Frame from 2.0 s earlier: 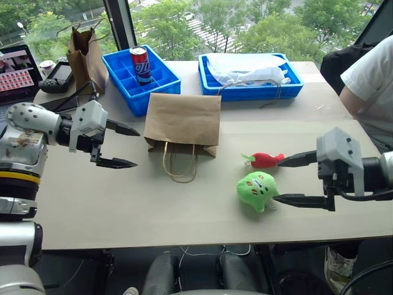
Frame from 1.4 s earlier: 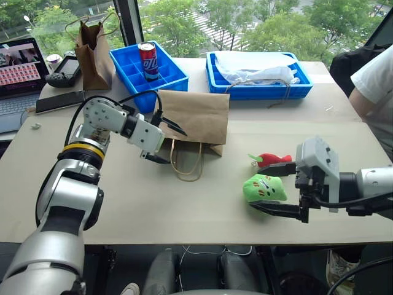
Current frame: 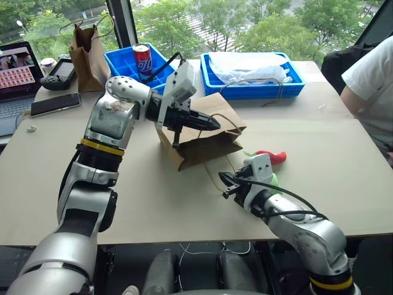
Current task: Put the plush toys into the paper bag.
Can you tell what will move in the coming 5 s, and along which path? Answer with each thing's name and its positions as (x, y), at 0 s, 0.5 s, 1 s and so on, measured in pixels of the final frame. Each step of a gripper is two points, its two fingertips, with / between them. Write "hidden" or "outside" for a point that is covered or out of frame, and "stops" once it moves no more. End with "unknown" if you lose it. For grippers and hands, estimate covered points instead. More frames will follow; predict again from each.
brown paper bag: (200, 131) (200, 131) (195, 130) (192, 126) (195, 116) (200, 117) (197, 118) (197, 121) stops
green cat plush toy: (260, 191) (260, 191) (257, 190) (257, 190) (261, 191) (265, 191) (261, 181) (227, 149) (200, 134) (191, 134) (188, 134)
left gripper: (220, 125)/(220, 127) (220, 120)/(220, 122) (205, 97)/(206, 100) (189, 74)/(189, 77) (193, 83)/(193, 86) (197, 88)/(197, 90) (198, 91)/(199, 93) (200, 94)/(201, 96) stops
right gripper: (220, 173)/(218, 175) (210, 157)/(208, 159) (206, 161)/(204, 163) (206, 160)/(204, 162) (225, 151)/(216, 157) (266, 144)/(245, 162) (262, 172)/(249, 189) (232, 141)/(223, 154) (204, 128)/(196, 141) (207, 129)/(192, 139) (246, 138)/(227, 152)

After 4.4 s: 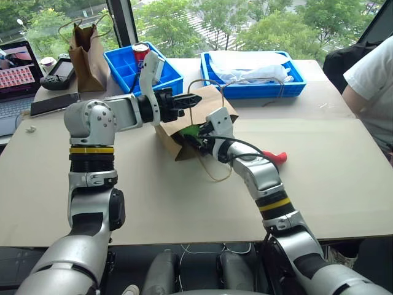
brown paper bag: (196, 123) (196, 123) (196, 122) (197, 123) (196, 124) (192, 124) (189, 124) (188, 124) (189, 124) (191, 124) (212, 122)
red chili plush toy: (267, 159) hidden (266, 155) (231, 147) (207, 135) hidden (211, 133) (212, 135) (213, 137) (215, 139) (226, 109)
left gripper: (201, 97)/(202, 99) (201, 96)/(201, 98) (200, 93)/(201, 95) (207, 93)/(208, 95) (210, 97)/(211, 99) (210, 97)/(211, 99) (210, 96)/(210, 98) (210, 95)/(210, 97) (210, 94)/(210, 96) (209, 93)/(209, 95) (209, 90)/(211, 92)
right gripper: (198, 127)/(184, 136) (243, 136)/(222, 151) (256, 146)/(244, 157) (229, 142)/(220, 150) (206, 130)/(198, 136) (207, 120)/(201, 125) (216, 126)/(198, 138) (219, 139)/(202, 150) (220, 151)/(208, 162) (218, 167)/(216, 170) (259, 98)/(257, 100)

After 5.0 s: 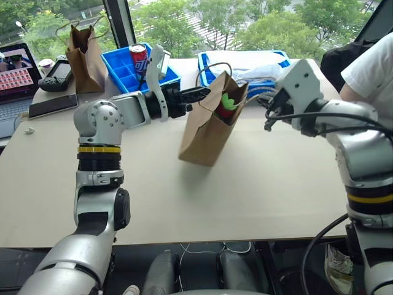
brown paper bag: (212, 122) (223, 133) (208, 132) (206, 135) (203, 139) (203, 139) (204, 140) (208, 145) (209, 143) (212, 141) (210, 139)
red chili plush toy: (226, 109) (216, 124) (213, 117) (212, 122) (210, 127) (210, 127) (210, 127) hidden hidden hidden hidden
left gripper: (209, 90)/(211, 92) (205, 87)/(206, 89) (205, 67)/(206, 69) (188, 71)/(194, 77) (171, 76)/(182, 85) (153, 138)/(153, 162) (183, 145)/(190, 169) (194, 143)/(204, 165) (192, 145)/(202, 161) (191, 144)/(198, 150) (184, 136)/(186, 138)
right gripper: (259, 98)/(257, 100) (236, 98)/(235, 101) (246, 93)/(245, 96) (251, 86)/(242, 106) (256, 80)/(238, 116) (260, 130)/(251, 148) (223, 144)/(222, 146) (191, 151)/(190, 153) (189, 145)/(189, 147) (193, 143)/(193, 145) (224, 155)/(222, 158)

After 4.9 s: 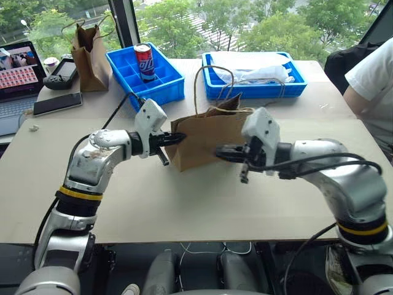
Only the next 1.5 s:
brown paper bag: (211, 135) (209, 152) (187, 157) (182, 156)
left gripper: (185, 135)/(187, 136) (179, 144)/(181, 145) (146, 143)/(153, 162) (91, 132)/(107, 149)
right gripper: (216, 150)/(214, 153) (255, 175)/(255, 177) (279, 168)/(278, 170) (286, 161)/(286, 162)

